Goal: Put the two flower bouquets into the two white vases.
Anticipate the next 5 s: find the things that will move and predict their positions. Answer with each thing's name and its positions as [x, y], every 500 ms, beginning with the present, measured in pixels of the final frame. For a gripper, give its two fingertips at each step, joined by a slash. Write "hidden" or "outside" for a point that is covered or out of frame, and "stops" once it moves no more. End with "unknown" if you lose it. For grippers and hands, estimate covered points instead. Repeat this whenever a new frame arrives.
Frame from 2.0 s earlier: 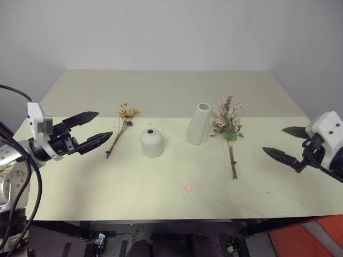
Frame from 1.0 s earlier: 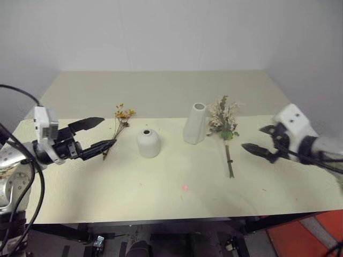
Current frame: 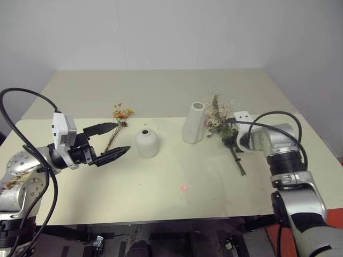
pink rose bouquet: [224, 126] [264, 42] [251, 31] [237, 32] [232, 35] [220, 40] [206, 46] [203, 56] [199, 67] stops
left gripper: [118, 124]/[131, 146] [118, 122]/[131, 145] [118, 122]/[130, 144] [115, 125]/[128, 147] [115, 124]/[128, 146] [115, 125]/[128, 147] [115, 125]/[128, 147] [114, 125]/[127, 147] [78, 119]/[101, 126] [90, 127]/[106, 132] [105, 132]/[113, 137]
right gripper: [227, 134]/[222, 140] [253, 73]/[247, 71] [236, 45]/[231, 43] [221, 54]/[217, 52] [216, 59]/[212, 58] [207, 66]/[203, 65] [197, 76]/[192, 74] [204, 86]/[182, 90] [216, 102]/[196, 111] [221, 113]/[203, 125] [223, 121]/[205, 133]

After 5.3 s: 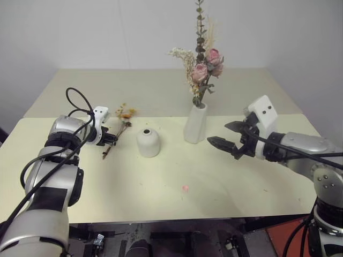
pink rose bouquet: [200, 67] [203, 66] [207, 66] [208, 67] [207, 67] stops
yellow dried flower bouquet: [120, 126] [108, 73] [107, 37] [125, 44] [145, 61] [152, 72] [155, 80] [157, 87] [157, 98] [156, 104] [156, 104]
left gripper: [115, 135]/[117, 140] [109, 96]/[111, 98] [113, 69]/[116, 70] [131, 77]/[134, 78] [147, 91]/[150, 92] [151, 99]/[154, 100] [154, 105]/[157, 106] [154, 111]/[157, 112] [150, 115]/[155, 121] [121, 118]/[129, 129] [82, 120]/[94, 134]
right gripper: [224, 126]/[207, 139] [229, 125]/[211, 139] [230, 123]/[211, 139] [232, 121]/[212, 139] [237, 122]/[216, 139] [239, 123]/[217, 140] [240, 123]/[218, 139] [240, 122]/[218, 139] [239, 123]/[217, 139] [247, 127]/[228, 144] [262, 129]/[245, 147]

